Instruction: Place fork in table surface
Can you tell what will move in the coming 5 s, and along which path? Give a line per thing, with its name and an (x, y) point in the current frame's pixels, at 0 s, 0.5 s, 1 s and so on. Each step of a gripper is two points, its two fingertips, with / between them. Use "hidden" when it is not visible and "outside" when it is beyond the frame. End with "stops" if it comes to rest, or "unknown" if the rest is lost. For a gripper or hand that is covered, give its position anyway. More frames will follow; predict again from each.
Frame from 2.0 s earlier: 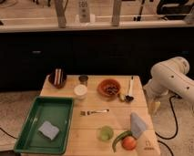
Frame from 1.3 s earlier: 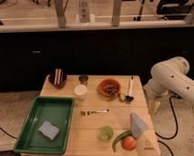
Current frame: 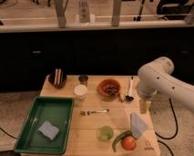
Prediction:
robot's right gripper: (142, 113)/(136, 92) (137, 112)/(130, 91) (130, 112)/(122, 92) (123, 111)/(115, 92) (119, 111)/(110, 93) (114, 112)/(106, 94) (110, 114)/(102, 97) (105, 116)/(98, 99) (101, 117)/(94, 100) (100, 118)/(93, 101) (99, 116)/(93, 104)

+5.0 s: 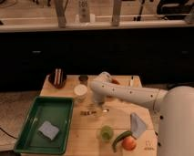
robot's right gripper: (99, 116)/(93, 104) (97, 113)/(95, 107) (98, 110)/(97, 108) (100, 117)/(95, 105) (101, 121)/(93, 104) (100, 122)/(92, 106) (97, 121)/(91, 109) (94, 116)/(92, 113) stops

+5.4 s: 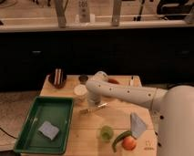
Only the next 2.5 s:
silver metal fork: (93, 109) (95, 108) (96, 108) (97, 107) (98, 107) (99, 106)
robot's right gripper: (91, 111)/(90, 110) (90, 107)/(89, 106) (90, 106)/(89, 105) (93, 108)/(91, 103) (97, 107)/(96, 105) (97, 108)/(96, 107)

